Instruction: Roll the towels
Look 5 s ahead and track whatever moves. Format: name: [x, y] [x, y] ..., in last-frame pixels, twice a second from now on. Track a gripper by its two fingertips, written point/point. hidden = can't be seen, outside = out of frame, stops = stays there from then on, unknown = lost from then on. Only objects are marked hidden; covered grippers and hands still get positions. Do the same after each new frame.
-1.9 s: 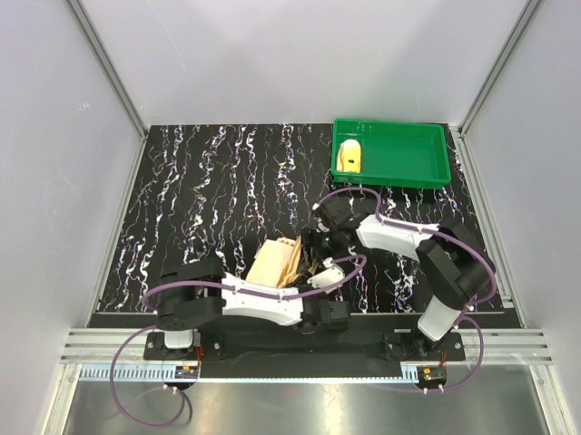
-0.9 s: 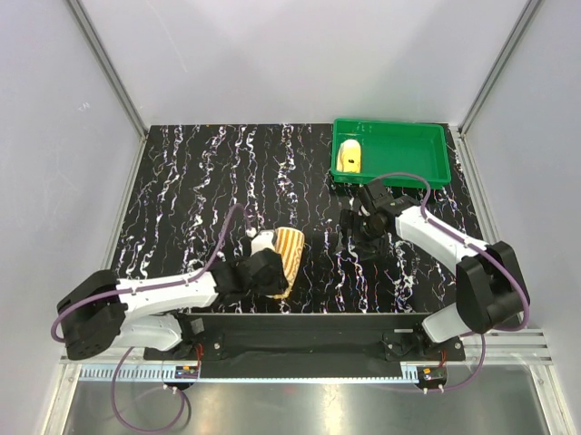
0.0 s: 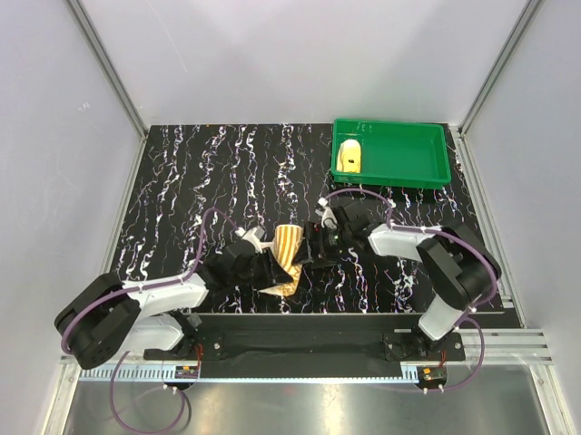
robot's left gripper: [285, 282]/[291, 280] [287, 282]/[292, 280] [284, 282]/[293, 279] [265, 283]/[284, 281] [266, 277]/[288, 282] [288, 276]/[308, 290] [287, 273]/[306, 287] [282, 271]/[303, 284] [273, 271]/[291, 280] [275, 272]/[291, 280] [271, 272]/[287, 277]
robot's right gripper: [293, 263]/[311, 265] [281, 260]/[296, 261] [283, 261]/[293, 262] [287, 264]/[298, 265] [292, 264]/[303, 265] [292, 264]/[303, 265] [291, 264]/[303, 266] [291, 264]/[302, 265] [289, 264]/[302, 265] [291, 262]/[310, 263] [323, 225]/[347, 230]

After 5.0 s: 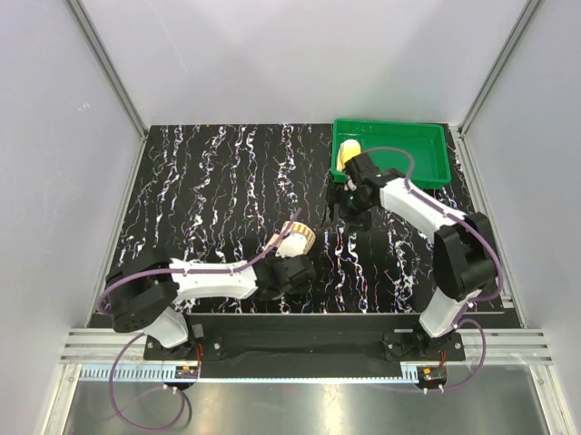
orange striped towel: [287, 251] [287, 251] [290, 249] [290, 249] [290, 250] [297, 237] [336, 162] [368, 140] [378, 139] [373, 152] [372, 155]
robot's left gripper: [272, 272]/[287, 277] [273, 272]/[288, 275] [287, 271]/[299, 271] [290, 271]/[302, 270] [290, 271]/[301, 270] [284, 272]/[300, 271] [262, 285]/[280, 287] [265, 285]/[281, 286] [270, 281]/[286, 281] stops
robot's right gripper: [322, 228]/[346, 232] [313, 240]/[331, 247] [291, 250]/[309, 255] [285, 245]/[301, 252] [286, 248]/[292, 251] [286, 242]/[294, 243] [336, 147]/[345, 150] [380, 125]/[386, 130] [370, 142]/[374, 146] [368, 157]/[373, 161] [359, 160]/[373, 166]

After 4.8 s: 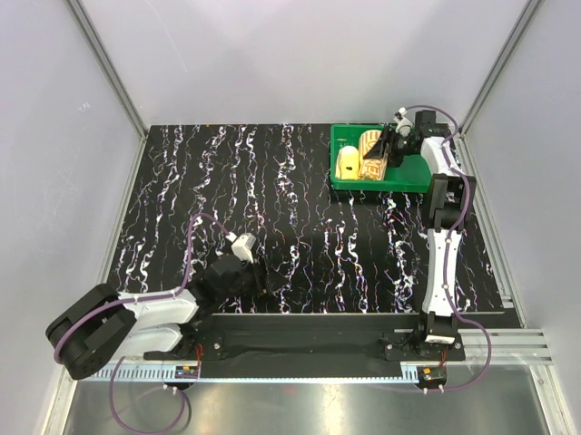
robot's left gripper: [272, 280]/[287, 280] [272, 279]/[287, 280] [272, 279]/[287, 279] [273, 279]/[288, 279] [273, 279]/[288, 279] [273, 279]/[288, 279] [273, 278]/[288, 279] [273, 278]/[288, 279] [273, 278]/[288, 279] [244, 240]/[265, 241] [182, 234]/[210, 230]
robot's right gripper: [364, 159]/[374, 165] [360, 159]/[378, 165] [362, 156]/[380, 165] [365, 151]/[383, 160] [369, 148]/[389, 157] [374, 151]/[382, 156] [371, 151]/[387, 161] [373, 145]/[394, 156] [377, 141]/[398, 152] [366, 171]/[391, 175] [366, 207]/[388, 209]

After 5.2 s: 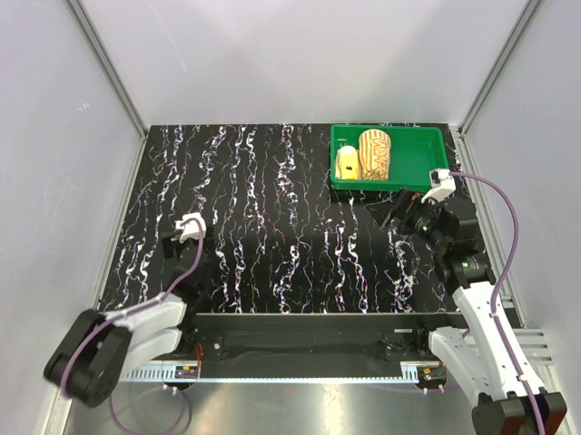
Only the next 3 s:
robot's left gripper: [169, 232]/[197, 226] [160, 221]/[191, 214] stops
robot's right gripper: [368, 206]/[391, 209] [375, 210]/[401, 215] [397, 216]/[427, 220] [411, 207]/[439, 214] [400, 202]/[428, 206] stops

